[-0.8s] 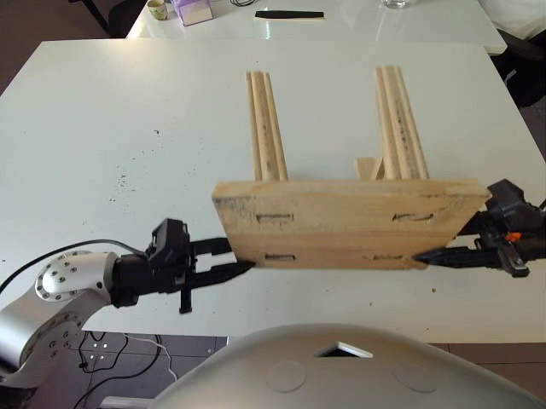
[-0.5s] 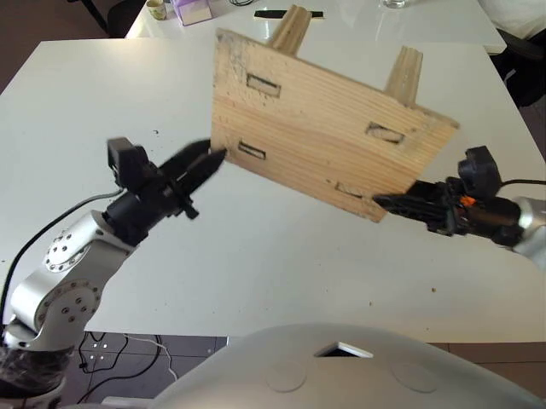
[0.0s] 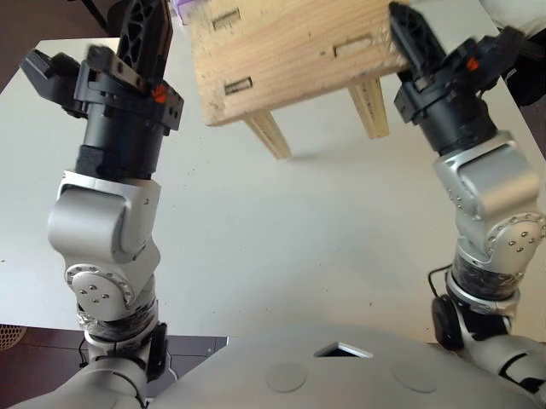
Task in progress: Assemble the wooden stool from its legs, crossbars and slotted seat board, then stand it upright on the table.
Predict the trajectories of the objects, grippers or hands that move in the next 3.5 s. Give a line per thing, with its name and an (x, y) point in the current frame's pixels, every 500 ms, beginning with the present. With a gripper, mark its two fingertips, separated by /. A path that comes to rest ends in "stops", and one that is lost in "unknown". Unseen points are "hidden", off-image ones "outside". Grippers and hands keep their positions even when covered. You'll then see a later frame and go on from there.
wooden stool: (301, 55) (318, 89) (305, 97) stops
left gripper: (148, 0)/(157, 0) (125, 0)/(135, 0) (125, 25)/(130, 31) (126, 45)/(130, 52) (107, 45)/(110, 52) (95, 47)/(91, 54) (96, 29)/(91, 35) (97, 29)/(93, 34)
right gripper: (392, 3)/(384, 34) (401, 45)/(392, 72) (385, 61)/(377, 88) (388, 55)/(382, 82) (399, 41)/(404, 67) (437, 10)/(474, 19) (422, 7)/(468, 5) (416, 9)/(462, 3)

